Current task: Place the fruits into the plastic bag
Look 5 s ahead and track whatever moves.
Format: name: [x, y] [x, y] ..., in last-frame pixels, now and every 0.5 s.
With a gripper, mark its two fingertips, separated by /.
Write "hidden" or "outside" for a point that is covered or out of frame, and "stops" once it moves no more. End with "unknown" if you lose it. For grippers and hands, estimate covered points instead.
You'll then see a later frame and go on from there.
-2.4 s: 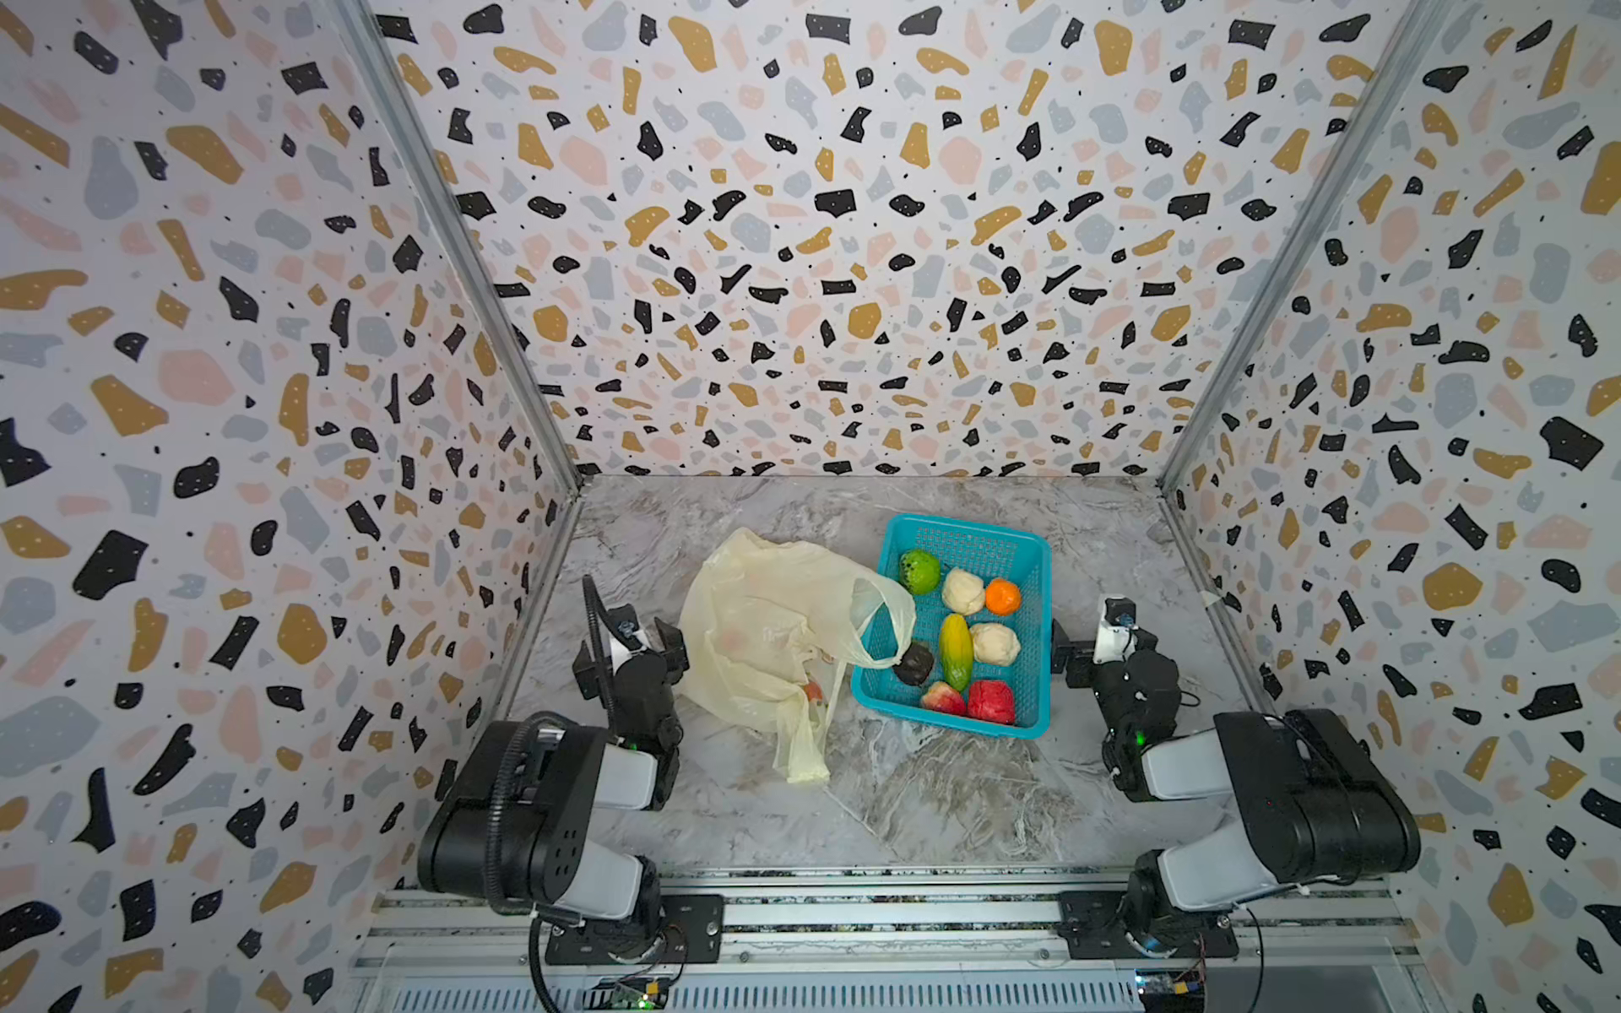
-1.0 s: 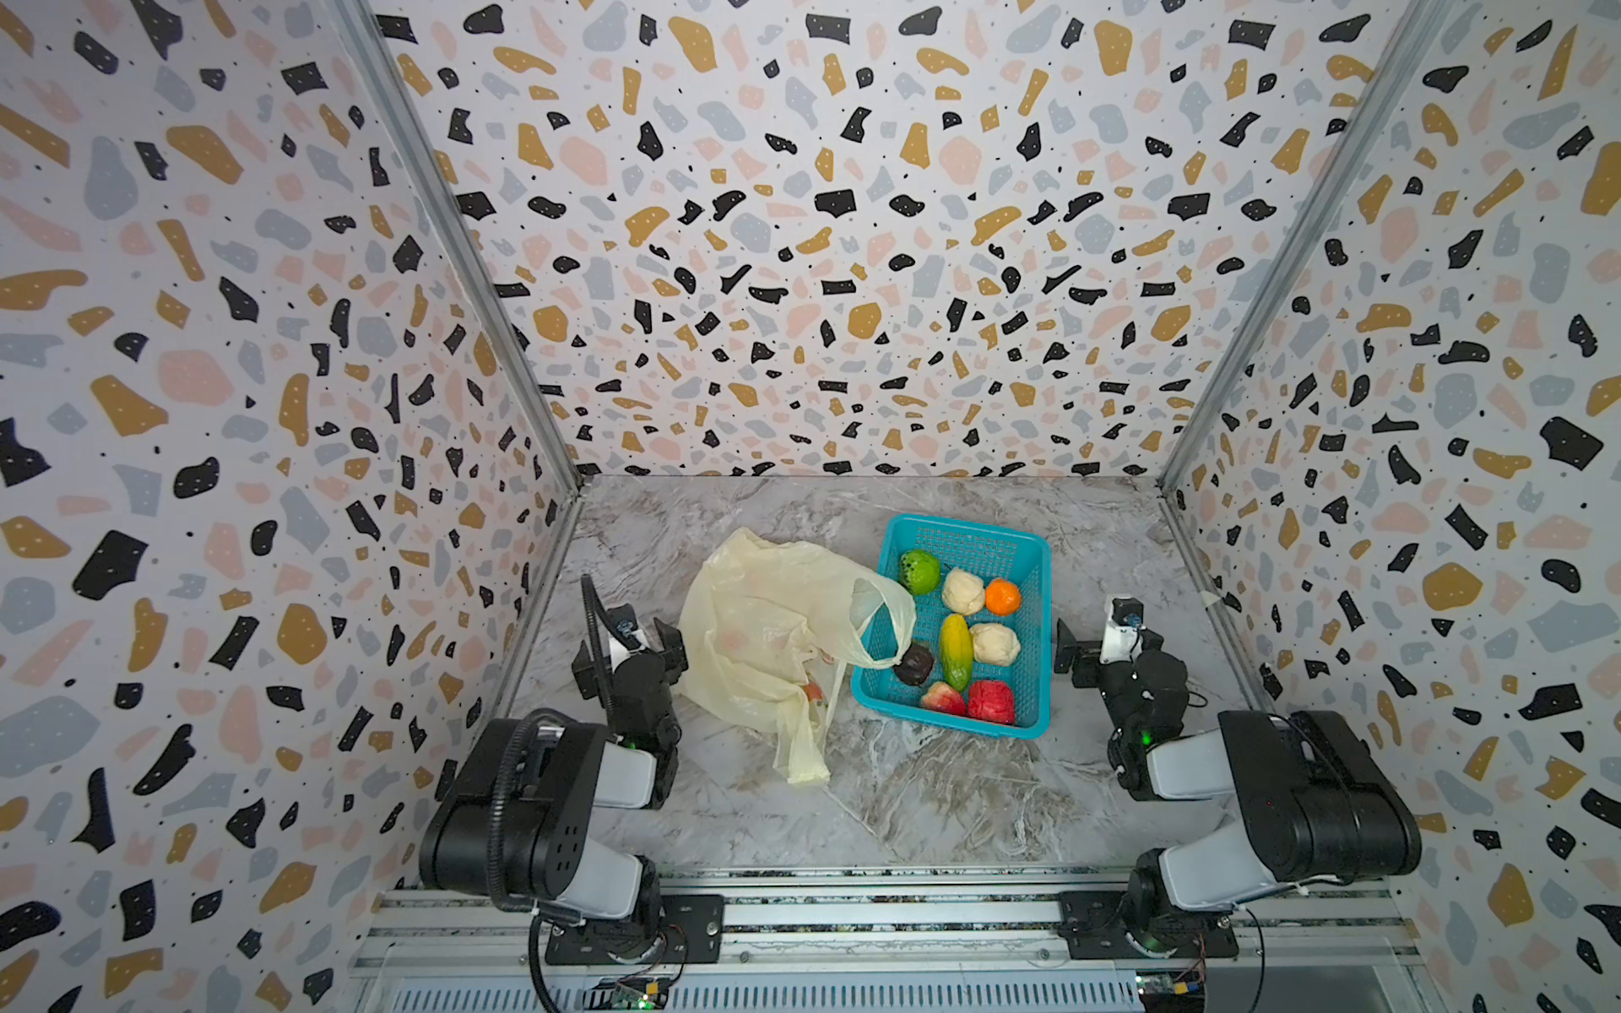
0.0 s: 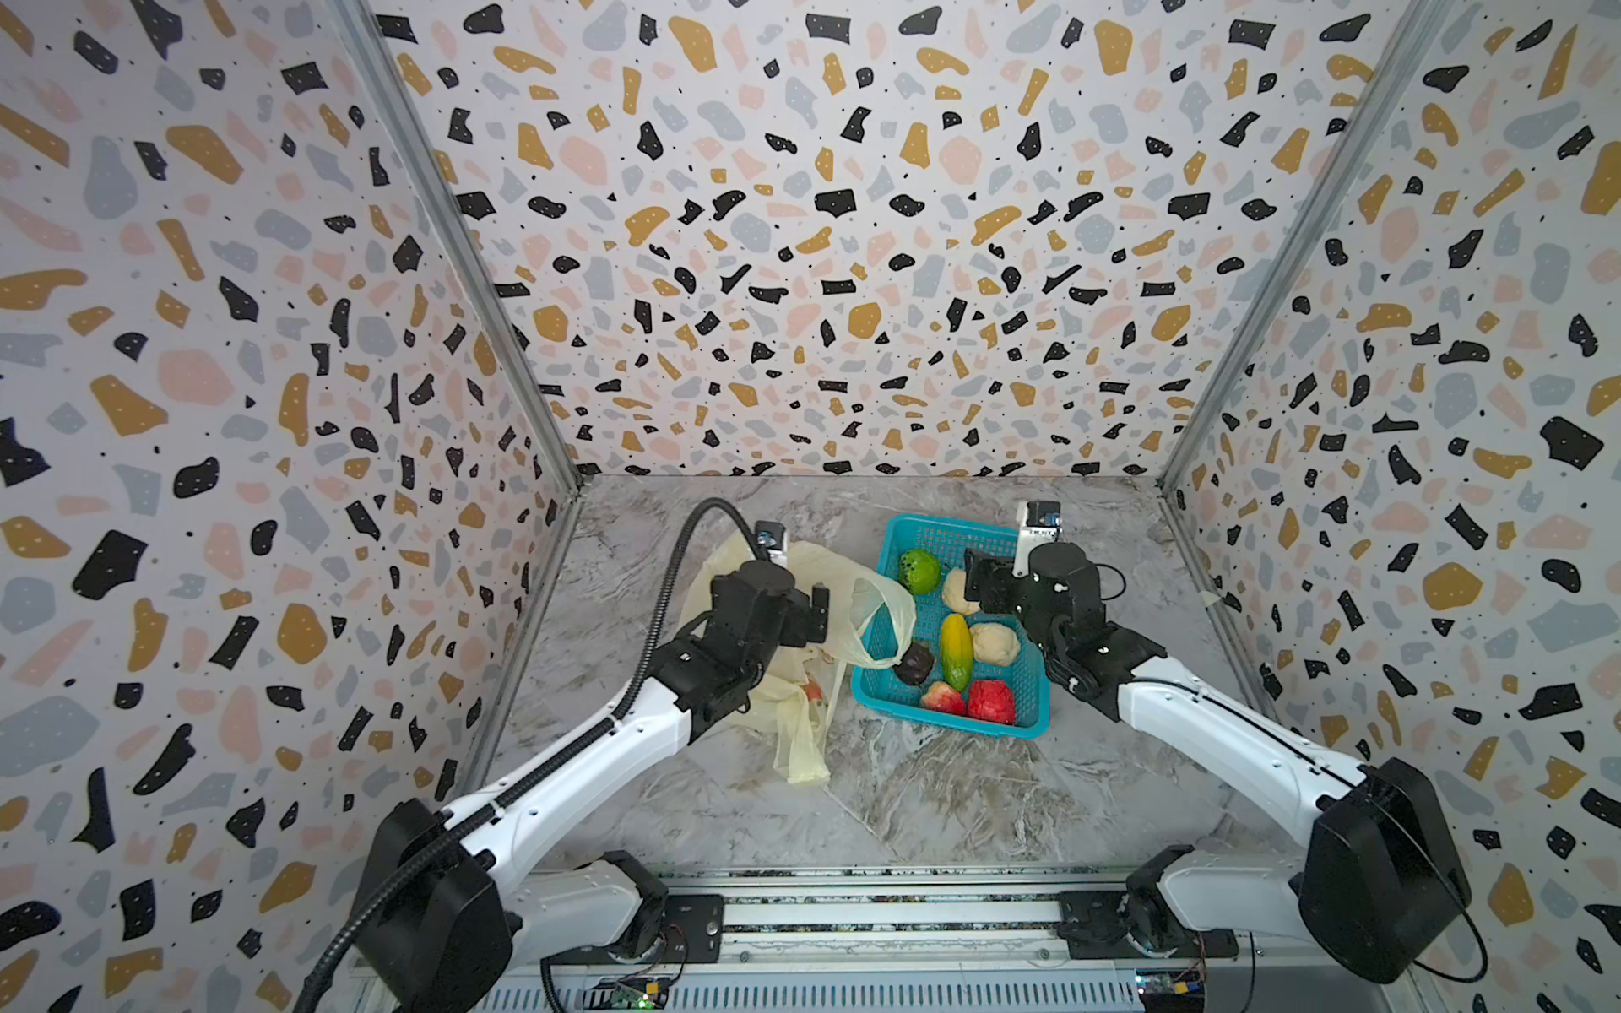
pale yellow plastic bag: [775, 638] [775, 638] [773, 638] [783, 629] [793, 620] [791, 610] [776, 586] [767, 585] [768, 596] [773, 610] [773, 615]
dark purple fruit: [914, 664] [914, 664] [914, 664] [914, 664] [914, 664] [914, 664] [914, 664] [913, 662] [912, 662] [912, 664] [875, 643]
left gripper: [785, 598]/[826, 593] [800, 689]/[833, 696] [800, 694]/[821, 699] [785, 647]/[800, 649] [770, 600]/[779, 600] [751, 570]/[759, 572] [739, 530]/[747, 535] [727, 528]/[733, 534] [726, 543]/[731, 548] [732, 562]/[737, 567] [740, 565]/[745, 570]
right gripper: [968, 552]/[973, 593] [1011, 570]/[1013, 608] [1008, 565]/[1011, 608] [1003, 568]/[1006, 610] [999, 572]/[1001, 612] [984, 580]/[988, 621] [972, 582]/[977, 623] [921, 623]/[931, 662] [897, 647]/[909, 682] [897, 653]/[909, 684] [859, 624]/[874, 653]

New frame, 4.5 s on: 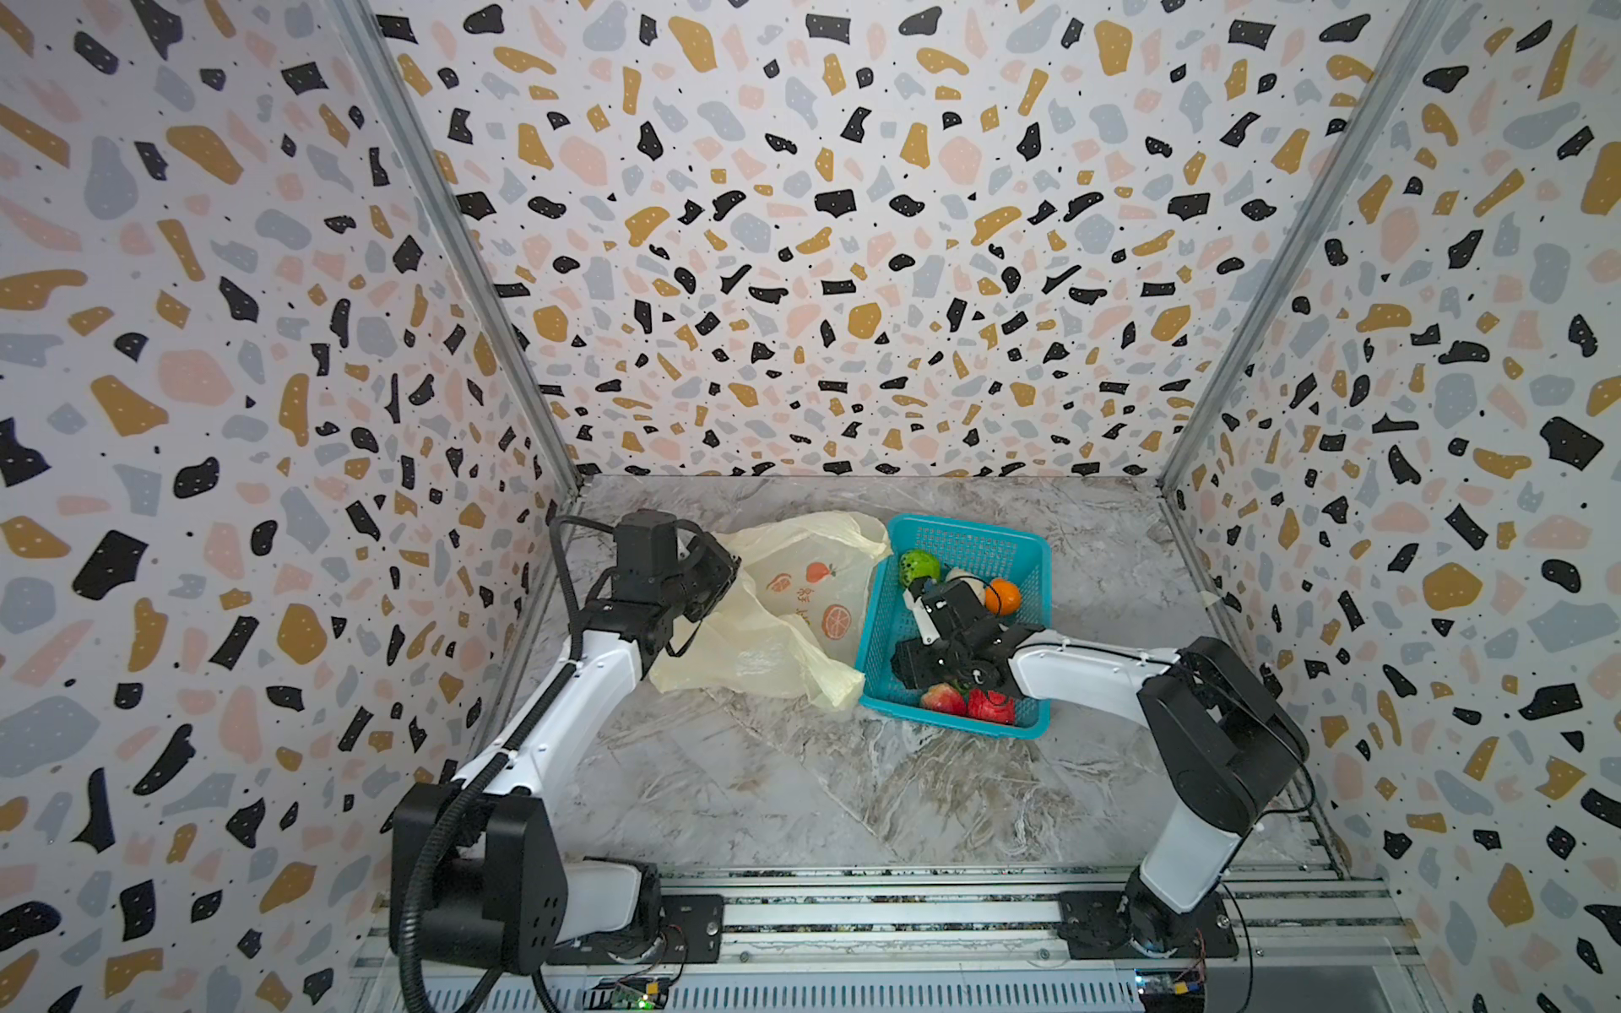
dark purple fruit: [912, 664] [875, 643] [838, 623] [800, 603] stops
yellow-green mango: hidden hidden hidden [955, 651] [955, 651] [955, 651] [954, 650] [952, 648] [947, 641] [874, 641] [833, 577]
left gripper: [732, 562]/[737, 567] [740, 565]/[745, 570] [749, 567]/[754, 572] [757, 570]/[762, 575] [755, 579]/[760, 584] stops
right gripper: [897, 653]/[909, 684] [859, 624]/[874, 653] [821, 594]/[838, 623] [783, 565]/[803, 593] [875, 564]/[891, 603] [937, 602]/[953, 640] [935, 639]/[960, 669] [929, 648]/[963, 674] [935, 646]/[960, 669] [869, 651]/[896, 679] [815, 591]/[845, 621]

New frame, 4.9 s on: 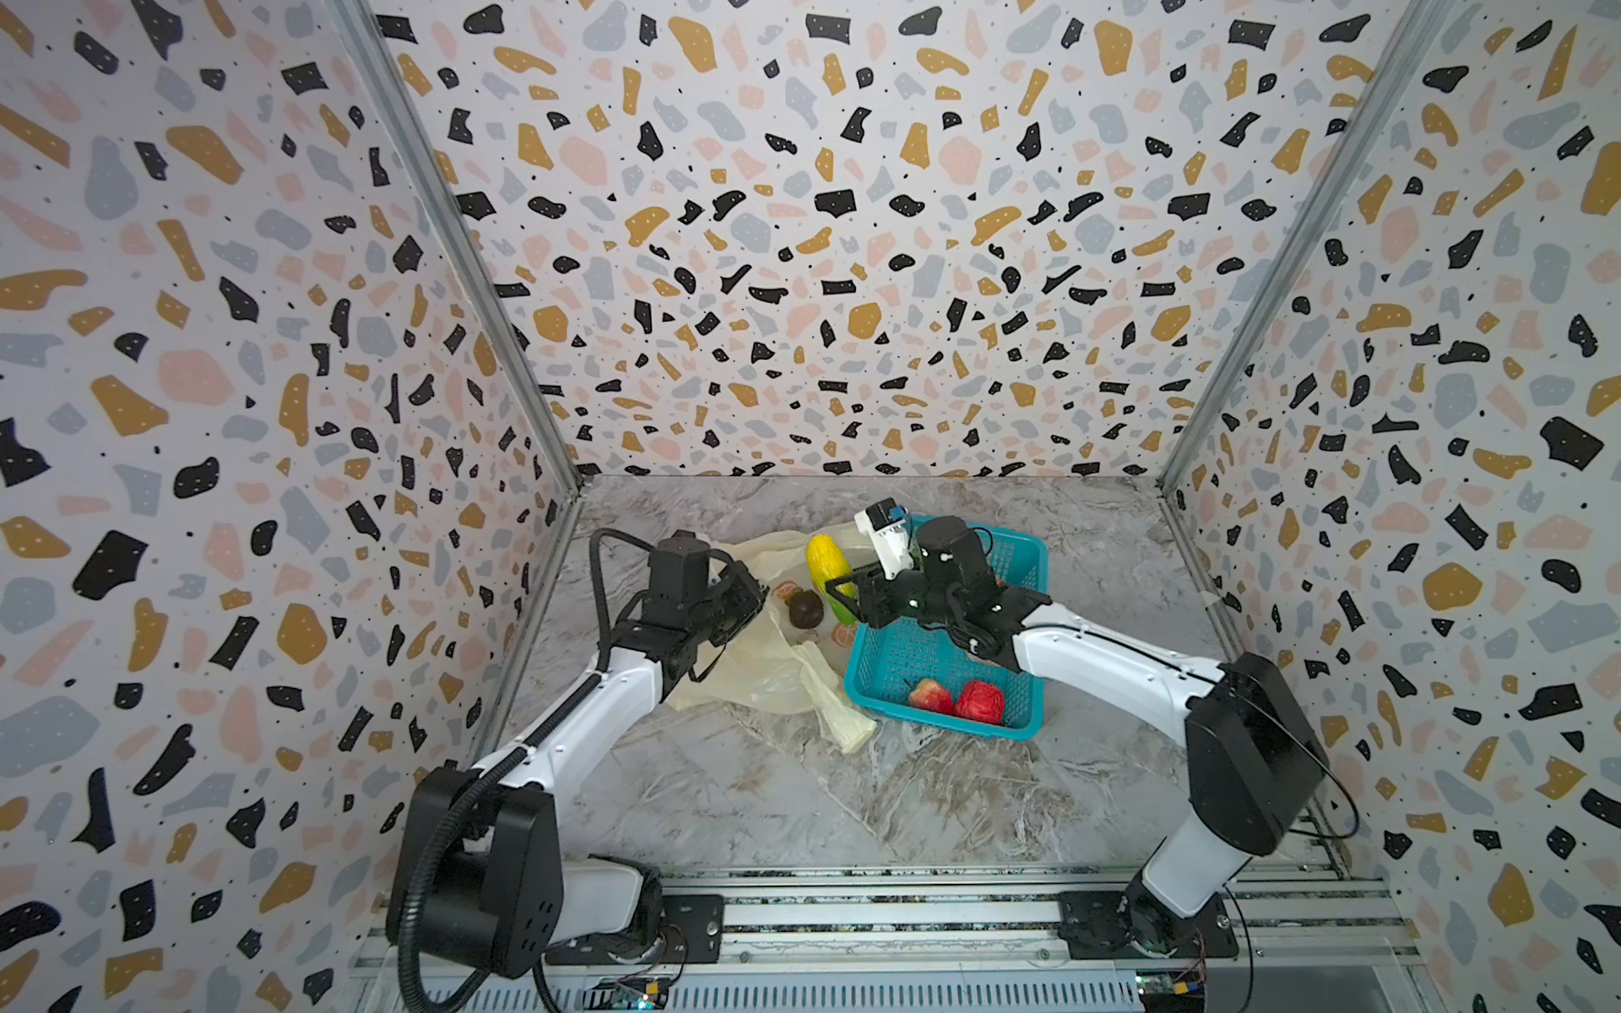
red strawberry: [929, 696] [929, 696] [929, 696] [929, 696] [931, 694] [938, 681] [946, 669] [894, 653] [827, 637] [801, 632] [803, 633]
right gripper: [826, 585]/[856, 615] [773, 615]/[800, 643] [907, 562]/[929, 610] [907, 627]/[927, 665] [909, 676]/[926, 706] [918, 661]/[935, 691] [928, 646]/[943, 677] [909, 609]/[927, 646] [884, 567]/[905, 611] [909, 598]/[929, 639] [952, 669]/[971, 699]

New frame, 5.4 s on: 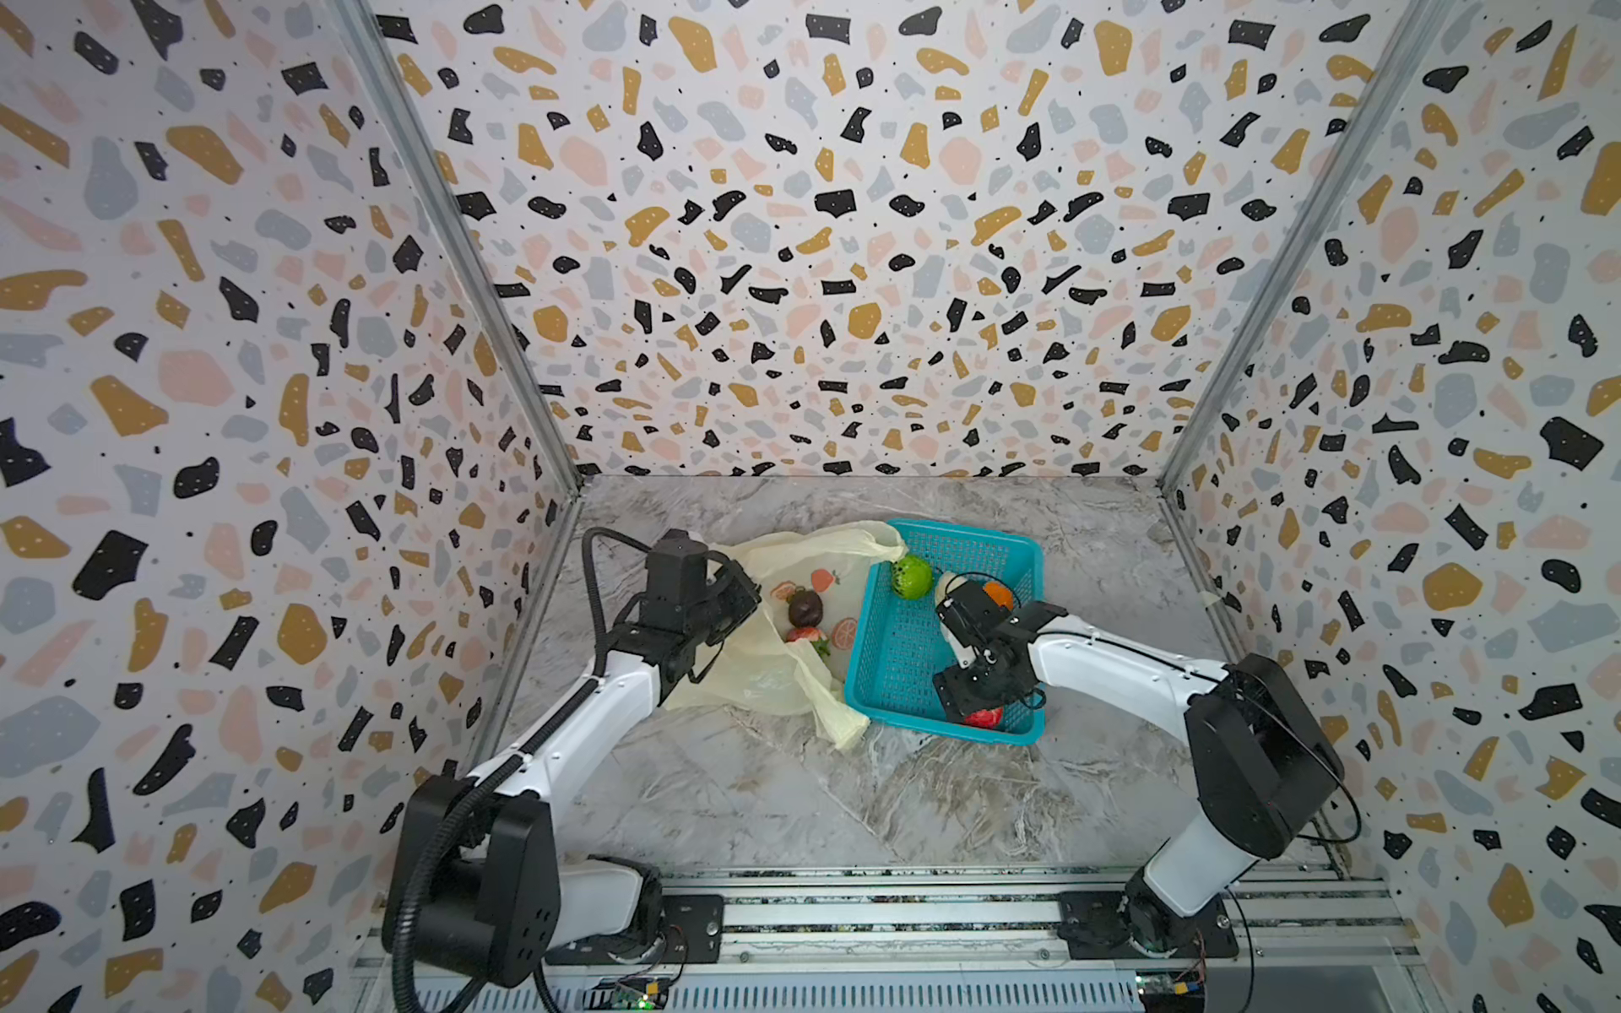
red apple: [980, 704] [949, 687] [856, 628] hidden hidden hidden hidden hidden hidden hidden hidden
beige round fruit: hidden hidden [985, 646] [985, 646] [985, 646] [985, 646] [981, 649] [974, 653] [947, 639] [882, 603] [831, 575]
right gripper: [940, 689]/[963, 719] [923, 675]/[942, 705] [831, 601]/[847, 638] [822, 557]/[838, 591] [976, 549]/[984, 589] [954, 612]/[964, 648] [933, 635]/[950, 665] [934, 642]/[950, 671] [916, 630]/[933, 659] [857, 598]/[877, 628] [802, 569]/[824, 600]

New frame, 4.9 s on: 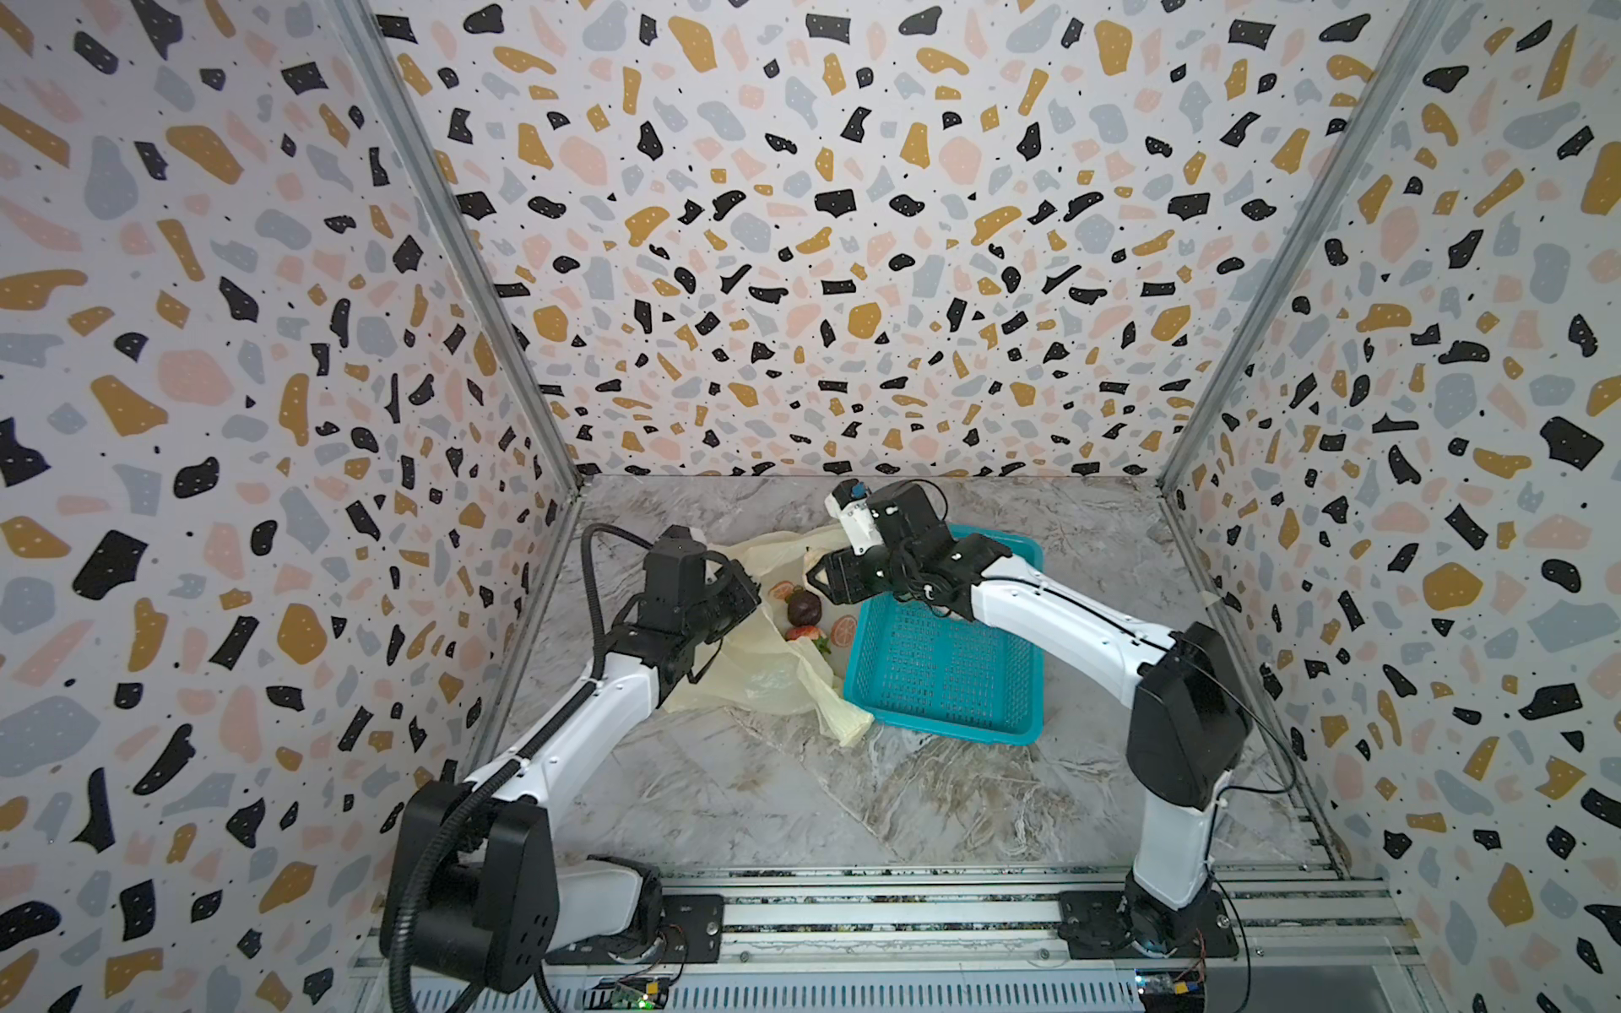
red strawberry: [803, 633] [803, 633] [803, 633] [803, 633] [803, 633] [803, 633] [803, 633] [803, 633] hidden hidden [808, 679]
beige round fruit: [955, 595] [955, 595] [955, 595] [955, 595] [955, 595] [934, 598] [900, 604] [866, 609] hidden hidden [846, 588]
right gripper: [810, 572]/[833, 603] [778, 560]/[797, 590] [780, 560]/[808, 590] [943, 541]/[956, 577] [955, 554]/[963, 587] [923, 572]/[934, 602] [887, 588]/[903, 619] [851, 605]/[872, 635] [787, 581]/[808, 612] [773, 561]/[791, 589] [838, 559]/[866, 597]

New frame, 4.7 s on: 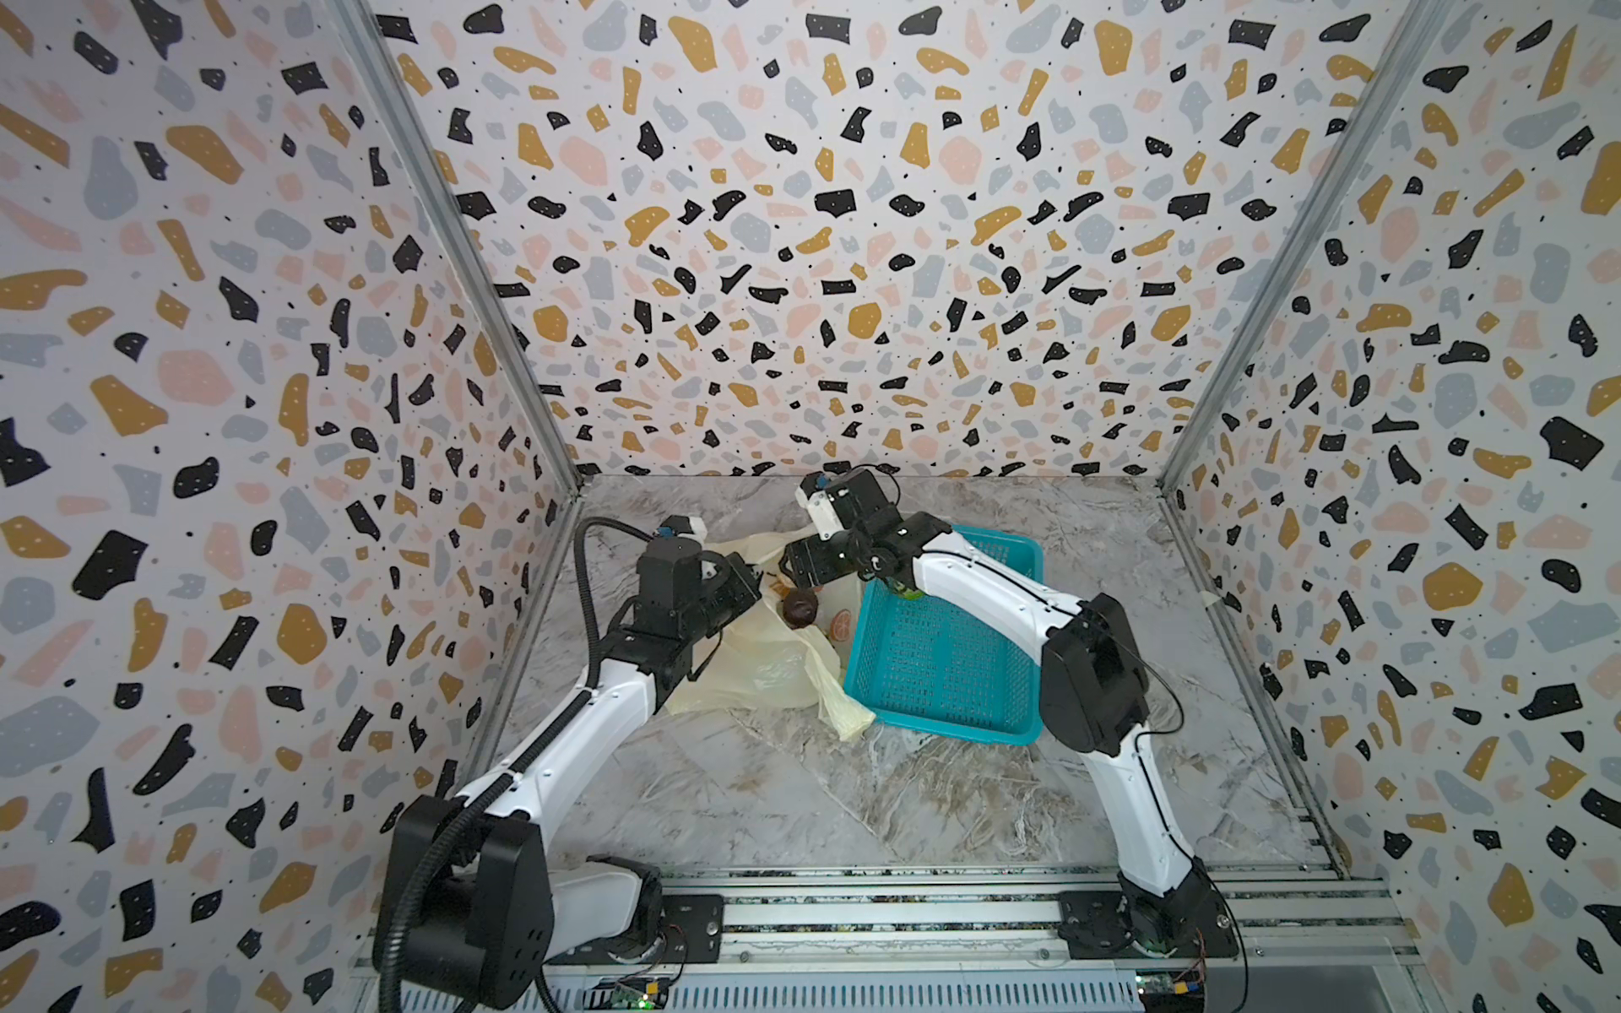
pale yellow plastic bag: [767, 631] [798, 633] stops
dark purple fruit: [800, 608] [813, 636] [823, 631] stops
orange: hidden [993, 603] [993, 603] hidden [993, 603] [993, 603] [993, 603] [993, 603] [988, 606] [947, 612] [884, 618]
right gripper: [780, 557]/[798, 588] [876, 560]/[912, 603] [894, 560]/[922, 593] [851, 619]/[889, 641] [827, 640]/[864, 656] [919, 552]/[956, 587] [969, 512]/[994, 547] [958, 570]/[996, 586] [957, 609]/[1009, 612] [922, 618]/[968, 622] [863, 621]/[901, 637]

